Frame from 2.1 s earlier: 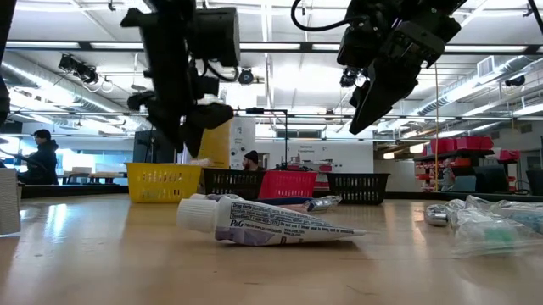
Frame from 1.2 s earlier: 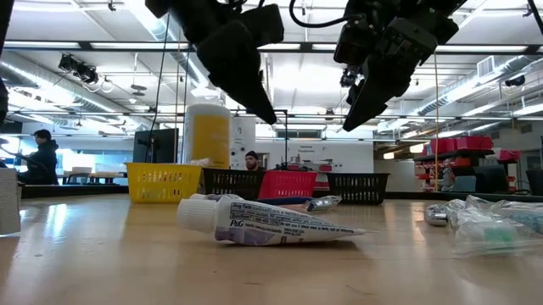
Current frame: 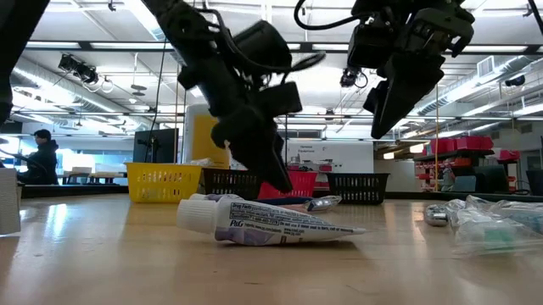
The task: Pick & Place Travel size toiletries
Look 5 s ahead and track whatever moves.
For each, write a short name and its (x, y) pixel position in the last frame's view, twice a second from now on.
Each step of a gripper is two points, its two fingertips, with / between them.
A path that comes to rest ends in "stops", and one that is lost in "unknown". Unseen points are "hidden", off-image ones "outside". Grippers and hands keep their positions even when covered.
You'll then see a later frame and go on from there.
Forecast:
blue razor: (288, 202) (284, 202) (266, 186) (243, 157) (243, 150) hidden hidden hidden hidden hidden hidden
robot's left gripper: (288, 193)/(285, 195) (278, 212)/(276, 213) (262, 206)/(262, 207) (248, 146)/(251, 146) (237, 154)/(241, 155) (222, 179)/(226, 179) (224, 177)/(234, 177) (278, 142)/(283, 139) (267, 130)/(261, 120) (241, 177)/(226, 171) (232, 223)/(216, 227)
robot's right gripper: (385, 126)/(376, 136) (385, 126)/(377, 136) (385, 126)/(377, 136) (378, 131)/(371, 138) (377, 130)/(370, 138) (377, 131)/(370, 138) (377, 131)/(371, 138) (398, 165)/(392, 170) (390, 170)/(383, 175) (380, 163)/(374, 169) (383, 163)/(376, 169)

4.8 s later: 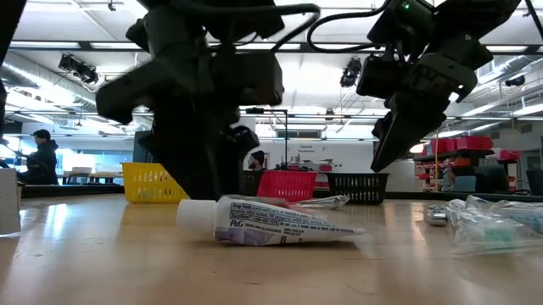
small toothpaste tube: (239, 207) (249, 196) (278, 153) (277, 150) (271, 158) hidden hidden hidden hidden hidden hidden
robot's left gripper: (235, 221)/(214, 224) (238, 216)/(234, 218) (279, 150)/(279, 152) (274, 153)/(274, 155) (274, 158)/(274, 159) (268, 175)/(267, 177) (272, 165)/(271, 171) (264, 99)/(266, 100) (232, 95)/(232, 94) (203, 64)/(202, 60) (209, 88)/(211, 82)
robot's right gripper: (382, 162)/(376, 169) (383, 162)/(376, 169) (383, 162)/(376, 169) (369, 151)/(363, 159) (368, 151)/(362, 158) (369, 151)/(362, 158) (369, 152)/(363, 159) (367, 158)/(363, 163) (421, 180)/(415, 181) (383, 160)/(381, 161) (324, 164)/(332, 164)

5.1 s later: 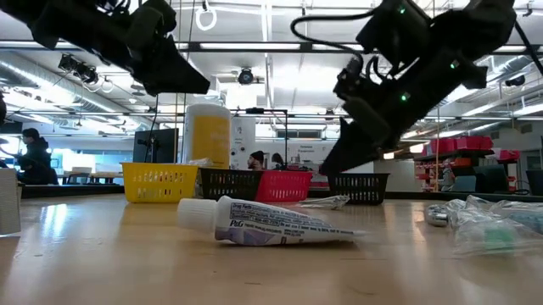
small clear plastic packet: (322, 202) (321, 202) (322, 202) (335, 180) (356, 143) hidden hidden hidden hidden hidden hidden
robot's left gripper: (208, 91)/(210, 86) (211, 86)/(212, 81) (210, 87)/(212, 81) (210, 87)/(212, 82) (210, 88)/(211, 82) (210, 87)/(212, 82) (210, 87)/(212, 82) (211, 86)/(213, 77) (221, 90)/(222, 80) (229, 79)/(231, 68) (232, 67)/(234, 54)
robot's right gripper: (322, 172)/(331, 173) (323, 208)/(332, 206) (327, 212)/(330, 211) (333, 193)/(334, 192) (357, 148)/(359, 148) (370, 188)/(371, 187) (356, 185)/(360, 182) (342, 147)/(345, 148) (365, 127)/(354, 135) (484, 139)/(440, 148) (510, 216)/(460, 212)

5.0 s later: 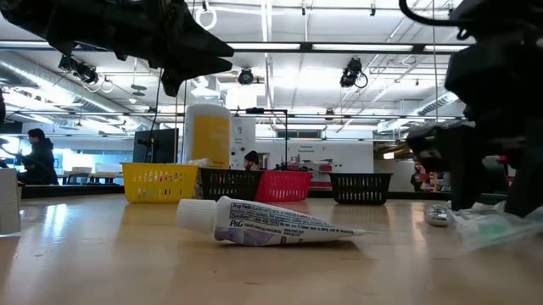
green toothbrush in clear wrapper: (495, 225) (466, 224) (419, 160) (361, 54) (316, 14) (282, 23) (272, 38) (272, 39) (262, 36) (261, 36) (257, 42)
white P&G toothpaste tube: (266, 223) (266, 223) (261, 223) (251, 223) stops
robot's left gripper: (232, 67)/(234, 54) (232, 67)/(234, 54) (232, 67)/(234, 54) (235, 65)/(237, 54) (263, 33)/(265, 23) (265, 33)/(268, 23) (263, 39)/(268, 27) (264, 40)/(269, 26) (265, 39)/(270, 25) (266, 34)/(267, 29) (266, 19)/(269, 7)
robot's right gripper: (510, 216)/(460, 212) (486, 236)/(461, 232) (443, 171)/(434, 172) (329, 3)/(327, 5) (309, 9)/(308, 13) (270, 21)/(270, 24) (271, 36)/(271, 38) (273, 38)/(273, 40) (259, 37)/(259, 40) (260, 30)/(260, 32) (259, 35)/(259, 37)

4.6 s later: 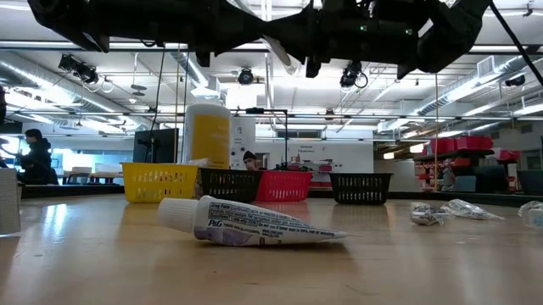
green toothbrush in clear wrapper: (261, 36) (256, 43) (250, 51) (232, 60) (173, 81) (153, 136) (158, 170) stops
robot's left gripper: (265, 33)/(267, 28) (266, 21)/(269, 11) (265, 31)/(266, 29) (247, 62)/(249, 60) (171, 85)/(174, 83) (158, 138)/(161, 138) (157, 169)/(162, 169) (156, 163)/(166, 164) (194, 115)/(200, 113) (242, 60)/(243, 48) (242, 59)/(243, 46)
robot's right gripper: (259, 31)/(260, 33) (259, 34)/(259, 36) (259, 40)/(259, 44) (294, 96)/(297, 103) (301, 103)/(302, 110) (304, 109)/(305, 115) (307, 113)/(307, 118) (313, 122)/(313, 126) (324, 134)/(323, 138) (341, 132)/(334, 139) (407, 151)/(385, 157)

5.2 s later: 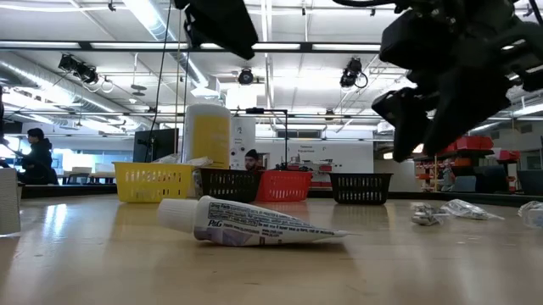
small toothpaste tube: (7, 202) (7, 202) (7, 202) (7, 202) (7, 202) (7, 202) (8, 201) (26, 192) (141, 150) (256, 127) (274, 155)
robot's left gripper: (249, 59)/(252, 45) (255, 56)/(259, 43) (230, 49)/(231, 28) (42, 44)/(31, 7) outside (32, 144)/(18, 123) (28, 210)/(6, 211) outside (199, 143)/(199, 143) (291, 121)/(291, 121) (287, 139)/(287, 139)
robot's right gripper: (426, 154)/(398, 159) (456, 166)/(421, 168) (459, 175)/(423, 176) (454, 172)/(421, 173) (443, 163)/(411, 166) (435, 156)/(404, 160) (430, 151)/(398, 156) (428, 150)/(397, 155) (422, 144)/(392, 150) (421, 145)/(392, 149) (409, 150)/(383, 152)

